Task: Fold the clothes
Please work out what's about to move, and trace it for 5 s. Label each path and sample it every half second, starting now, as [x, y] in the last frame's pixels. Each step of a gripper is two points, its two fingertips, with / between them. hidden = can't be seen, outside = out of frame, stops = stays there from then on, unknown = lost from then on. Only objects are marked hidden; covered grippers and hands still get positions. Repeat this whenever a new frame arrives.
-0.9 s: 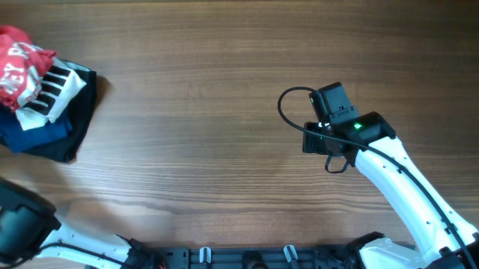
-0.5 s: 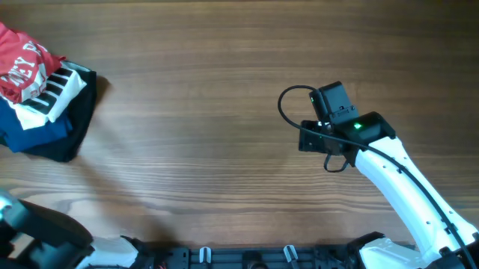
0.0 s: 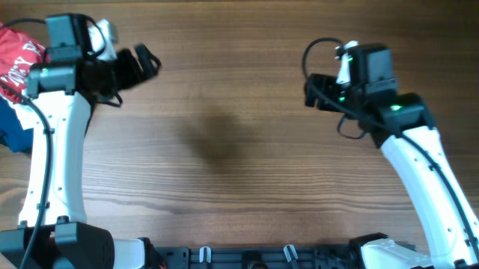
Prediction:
robot's left gripper: [127, 82]/[160, 66] [123, 140]/[157, 128] [95, 177]/[143, 177] [110, 209]/[155, 205] [112, 213]/[156, 209] [112, 213]/[156, 209] [112, 213]/[156, 209] [112, 213]/[156, 209] [129, 159]/[172, 168] [138, 141]/[178, 148] [138, 141]/[177, 148]
robot's right gripper: [309, 86]/[344, 91] [347, 115]/[388, 121] [369, 164]/[407, 179] [372, 137]/[418, 142] [344, 140]/[393, 129] [342, 136]/[386, 130] [339, 142]/[381, 137] stops

